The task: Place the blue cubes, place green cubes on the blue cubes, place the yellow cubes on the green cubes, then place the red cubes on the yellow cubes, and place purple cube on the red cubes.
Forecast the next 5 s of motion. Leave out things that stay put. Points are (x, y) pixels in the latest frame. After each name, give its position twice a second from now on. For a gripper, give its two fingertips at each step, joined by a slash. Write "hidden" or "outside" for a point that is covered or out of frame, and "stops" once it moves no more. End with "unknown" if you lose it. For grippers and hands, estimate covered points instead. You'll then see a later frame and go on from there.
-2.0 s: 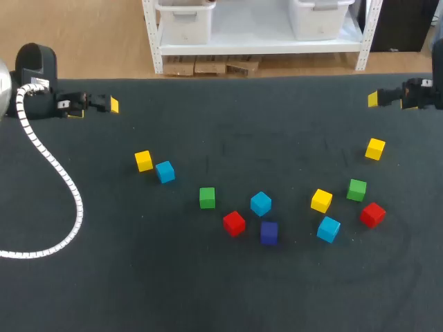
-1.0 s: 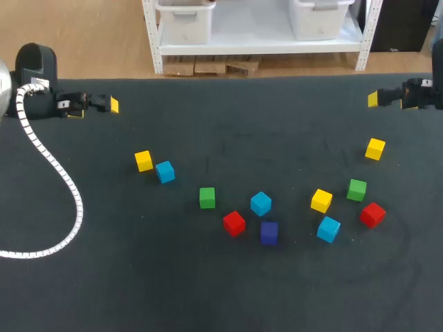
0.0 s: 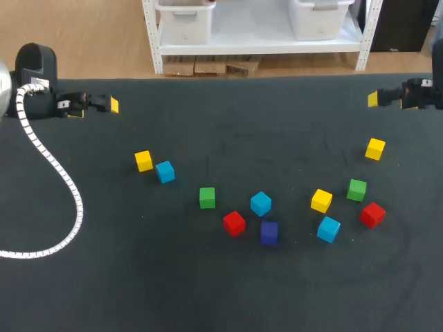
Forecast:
blue cube: (329, 230) (329, 230) (329, 230) (329, 230) (329, 230) (329, 230) (331, 228) (329, 222) (312, 196) (295, 170) (285, 159)
robot's right gripper: (372, 103)/(403, 106) (362, 112)/(393, 105) (340, 148)/(368, 126) (334, 194)/(357, 166) (337, 229)/(356, 199) (322, 239)/(336, 209) (324, 233)/(333, 215) (330, 227)/(333, 215) (317, 177)/(316, 164) (293, 168)/(291, 157) (283, 161)/(281, 151)

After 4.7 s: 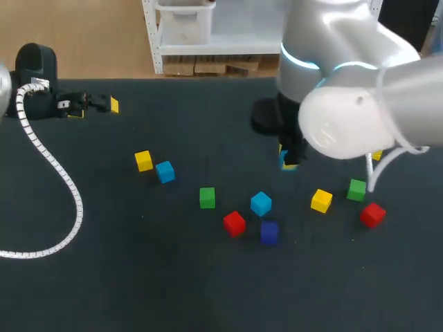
blue cube: (288, 160) (284, 158) (280, 156) (280, 156) (280, 156) (280, 156) hidden hidden hidden hidden hidden
blue cube: (261, 204) (261, 204) (261, 204) (261, 204) (261, 204) (261, 204) (261, 204) (261, 204) (259, 202) (256, 200) (252, 182)
robot's right gripper: (287, 167)/(285, 156) (281, 160)/(280, 150) (278, 161)/(277, 153) (278, 163)/(277, 146) (282, 161)/(274, 137) (280, 198)/(268, 170) (281, 218)/(260, 186) (275, 209)/(256, 182) (270, 208)/(251, 185) (264, 201)/(256, 191) (263, 185)/(258, 174)

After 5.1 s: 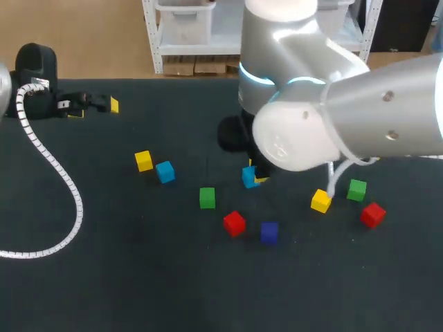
blue cube: (251, 177) (248, 162) (254, 151) (257, 152) (260, 153) stops
robot's right gripper: (259, 180)/(255, 170) (254, 166)/(254, 156) (260, 155)/(261, 147) (264, 156)/(265, 148) (268, 158)/(268, 150) (266, 158)/(267, 149) (261, 163)/(261, 137) (262, 162)/(262, 144) (262, 157)/(262, 148) (264, 157)/(264, 148) (264, 160)/(264, 144)

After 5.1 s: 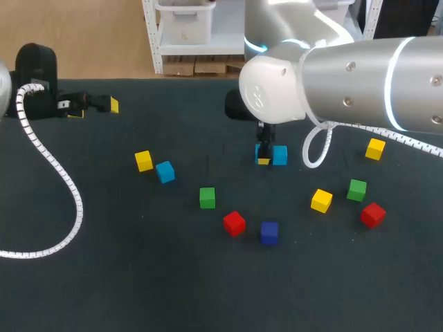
robot's left gripper: (81, 113)/(114, 109) (81, 113)/(114, 109) (81, 113)/(114, 109) (81, 113)/(114, 109) (81, 113)/(114, 109) (81, 113)/(114, 109) (81, 113)/(114, 109) (105, 114)/(137, 123) (139, 139)/(164, 162) (161, 156)/(172, 185) (158, 155)/(170, 182)
robot's right gripper: (263, 163)/(263, 143) (271, 138)/(276, 112) (294, 121)/(307, 95) (331, 106)/(351, 82) (362, 103)/(388, 82) (377, 105)/(405, 85) stops

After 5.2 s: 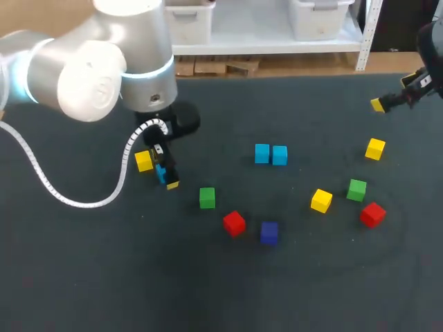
blue cube: (165, 172) (181, 166) (196, 160) (213, 154) (231, 150) (240, 149) (244, 150) stops
robot's left gripper: (160, 158)/(171, 185) (163, 164)/(170, 179) (181, 154)/(182, 164) (218, 147)/(216, 158) (235, 143)/(234, 153) (243, 143)/(242, 152) (245, 143)/(245, 152) (248, 145)/(248, 153) (248, 145)/(248, 153) (246, 145)/(246, 154) (245, 140)/(247, 159)

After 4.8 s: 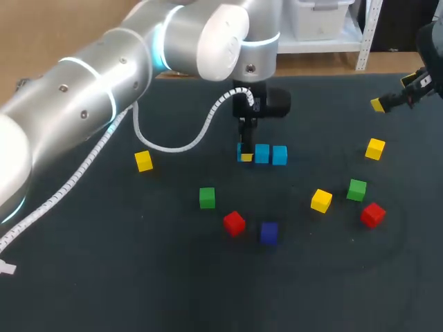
green cube: (207, 198) (207, 198) (207, 198) (207, 198) (207, 198) (207, 198) (207, 198) (207, 198) (210, 174) (221, 153) (237, 146)
robot's left gripper: (246, 146)/(247, 158) (235, 117)/(238, 139) (217, 118)/(217, 142) (206, 152)/(207, 180) (205, 171)/(206, 206) (205, 176)/(206, 214) (205, 175)/(204, 211) (208, 185)/(206, 206) (208, 169)/(207, 180) (218, 145)/(218, 155) (235, 135)/(235, 145)

